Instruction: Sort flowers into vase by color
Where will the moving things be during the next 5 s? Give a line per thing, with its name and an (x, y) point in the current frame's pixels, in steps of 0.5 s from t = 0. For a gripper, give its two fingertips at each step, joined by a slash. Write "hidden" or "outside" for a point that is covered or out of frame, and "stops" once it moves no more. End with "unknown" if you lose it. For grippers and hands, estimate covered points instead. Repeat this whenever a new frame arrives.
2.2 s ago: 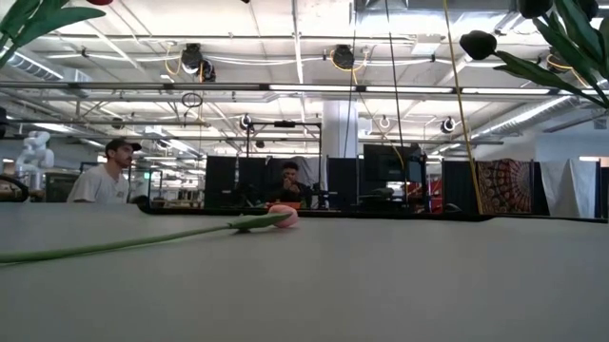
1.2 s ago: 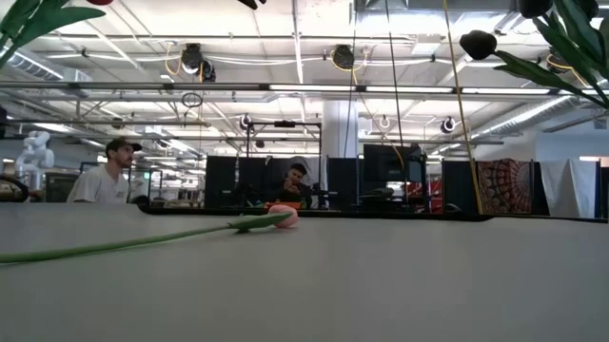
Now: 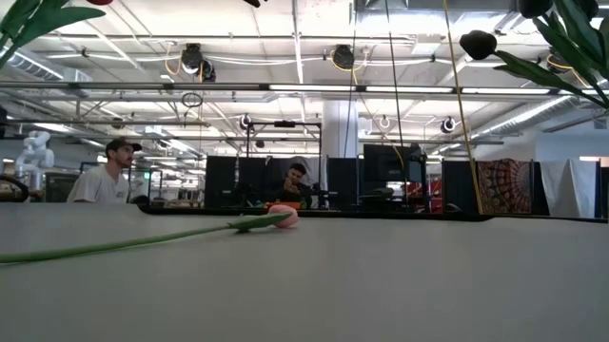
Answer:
robot's left gripper: (257, 5)/outside (258, 3)/outside (260, 0)/outside (260, 1)/outside (260, 1)/outside (260, 1)/outside (260, 1)/outside (259, 1)/outside (260, 0)/outside (260, 2)/outside (275, 34)/(285, 25)

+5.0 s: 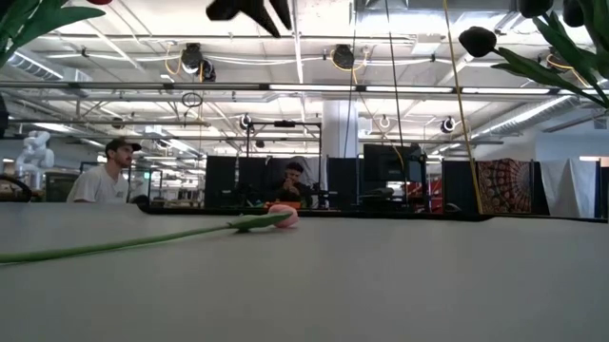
robot's left gripper: (275, 34)/(285, 25) (259, 76)/(272, 72) (262, 123)/(276, 122) (273, 145)/(286, 143) (267, 161)/(277, 159) (217, 203)/(226, 204) (218, 189)/(227, 185) (255, 184)/(266, 177) (252, 209)/(266, 202) (258, 221)/(272, 215) (264, 227)/(276, 222)

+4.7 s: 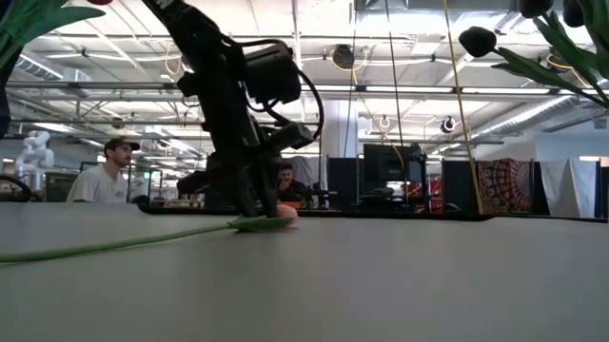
pink tulip with green stem: (181, 235) (183, 235) (268, 156) (339, 71) (357, 9) hidden hidden hidden hidden hidden hidden
robot's left gripper: (258, 228)/(273, 222) (268, 225)/(271, 224) (297, 182)/(298, 182) (348, 68)/(348, 68) outside outside outside outside outside outside outside

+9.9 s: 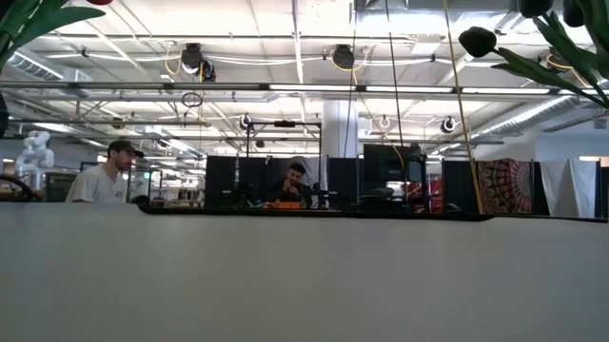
robot's left gripper: outside outside outside outside outside outside outside outside outside outside (102, 5)/(114, 1)

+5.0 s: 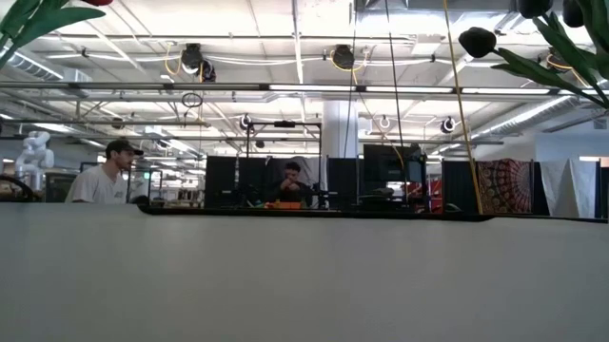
robot's left gripper: (102, 5)/(114, 1) (78, 12)/(92, 7) (88, 27)/(102, 23) (95, 52)/(109, 48) (95, 60)/(110, 58) (95, 62)/(109, 60) (95, 62)/(109, 61) (77, 75)/(94, 74) (47, 75)/(67, 77) stops
robot's right gripper: outside (582, 20)/(590, 22) (552, 62)/(558, 66) (546, 80)/(553, 84) (546, 80)/(552, 83) (545, 78)/(550, 80) (550, 78)/(555, 81) outside outside stops

